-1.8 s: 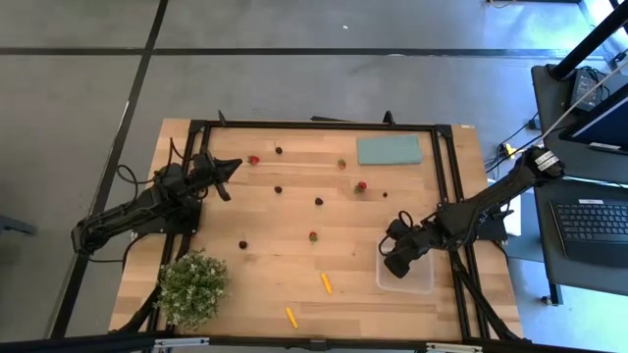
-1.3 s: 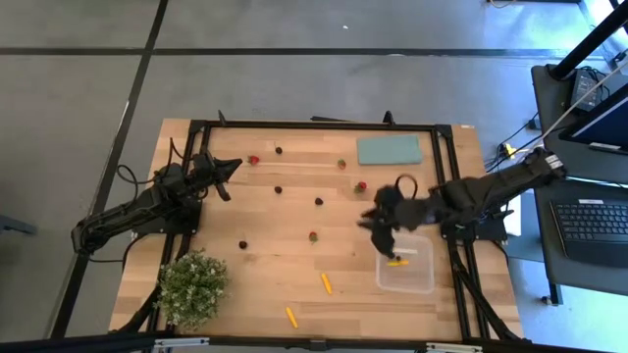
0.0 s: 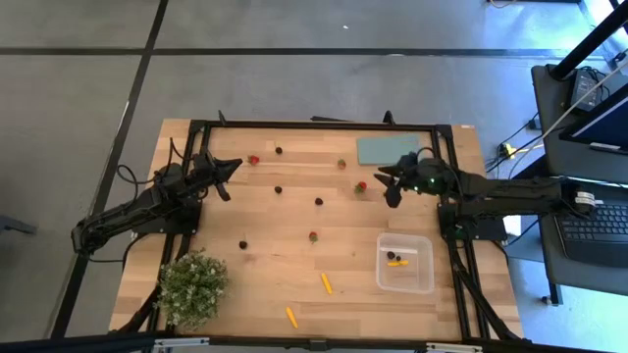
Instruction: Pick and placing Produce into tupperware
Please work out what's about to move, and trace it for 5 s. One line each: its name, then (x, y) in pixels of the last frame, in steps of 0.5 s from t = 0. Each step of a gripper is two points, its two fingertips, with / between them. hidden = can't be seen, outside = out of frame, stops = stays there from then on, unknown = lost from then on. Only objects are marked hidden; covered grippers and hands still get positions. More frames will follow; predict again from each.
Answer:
robot's right gripper: (374, 176)/(378, 170) (379, 190)/(382, 184) (383, 194)/(386, 187) (384, 194)/(387, 187) (384, 194)/(388, 188) (383, 195)/(389, 186) (384, 191)/(391, 183) (383, 193)/(390, 184) (383, 189)/(391, 182) (382, 194)/(389, 186) (381, 197)/(389, 189)

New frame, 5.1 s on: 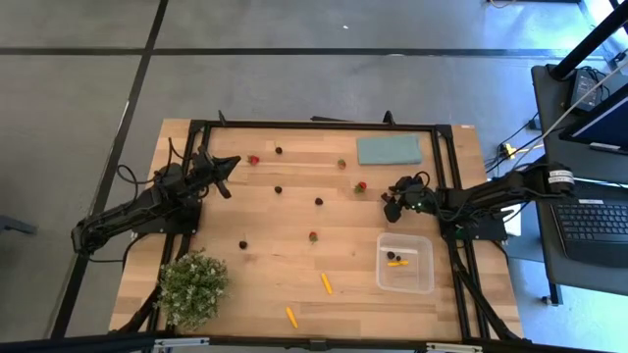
blueberry: (385, 194) (385, 194) (384, 195) (383, 195) (373, 203) hidden hidden hidden (392, 262) stops
robot's right gripper: (382, 197)/(389, 189) (385, 196)/(390, 191) (387, 194)/(389, 193) (381, 195)/(383, 194) (366, 203)/(367, 202) (393, 236)/(394, 234) (396, 257)/(398, 255) (395, 261)/(398, 256) (389, 253)/(395, 245) (355, 210)/(357, 197) (343, 199)/(346, 186)

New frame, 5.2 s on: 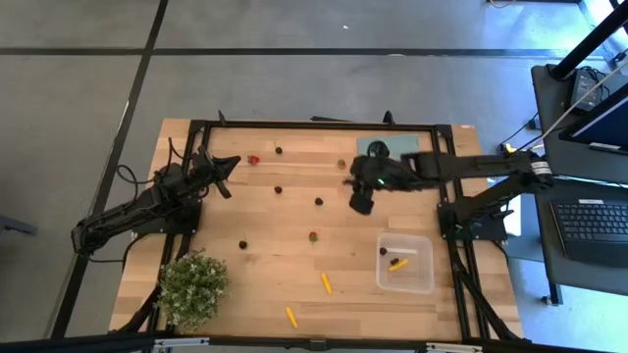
robot's right gripper: (347, 182)/(351, 171) (354, 163)/(361, 156) (355, 175)/(362, 168) (352, 179)/(366, 168) (355, 187)/(371, 176) (353, 193)/(370, 184) (352, 191)/(366, 185) (354, 191)/(364, 186) (358, 192)/(365, 188) (363, 196)/(369, 193) (359, 192)/(365, 189)

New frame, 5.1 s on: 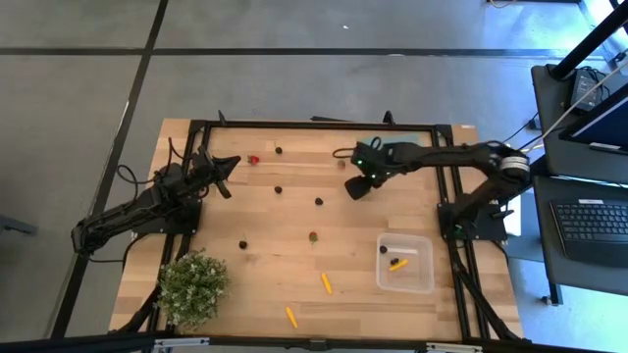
robot's right gripper: (358, 190)/(364, 186) (386, 223)/(392, 220) (400, 251)/(407, 247) (394, 259)/(402, 254) (387, 253)/(395, 248) (350, 193)/(358, 187) (334, 169)/(342, 165) (336, 164)/(344, 160) stops

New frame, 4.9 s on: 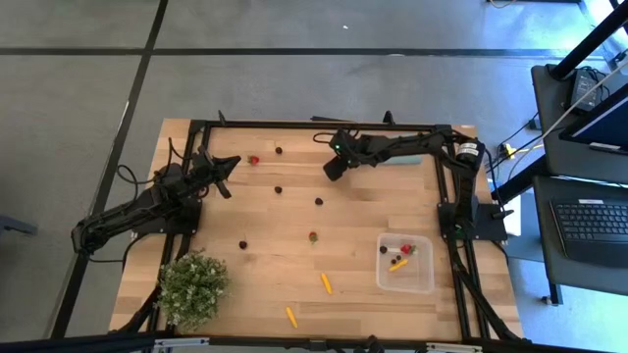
robot's right gripper: (336, 163)/(342, 158) (339, 161)/(339, 161) (340, 166)/(340, 166) (369, 201)/(369, 201) (388, 243)/(389, 243) (393, 246)/(394, 245) (386, 256)/(393, 250) (373, 240)/(385, 228) (332, 190)/(340, 175) (310, 205)/(315, 189) (311, 207)/(316, 192)

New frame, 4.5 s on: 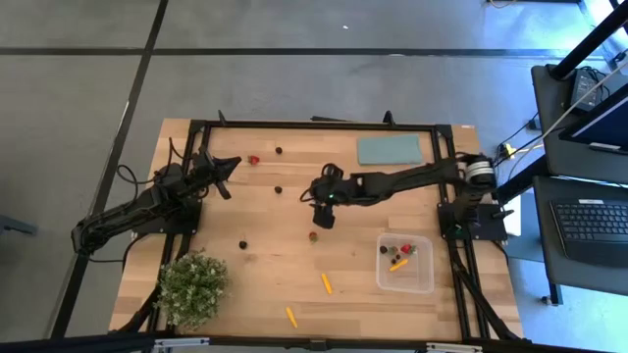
robot's right gripper: (310, 205)/(315, 189) (311, 207)/(316, 192) (316, 209)/(321, 196) (316, 208)/(320, 199) (318, 207)/(320, 201) (319, 201)/(321, 196) (368, 232)/(372, 227) (391, 260)/(396, 257) (399, 269)/(407, 264) (399, 270)/(407, 264) (357, 244)/(361, 234)

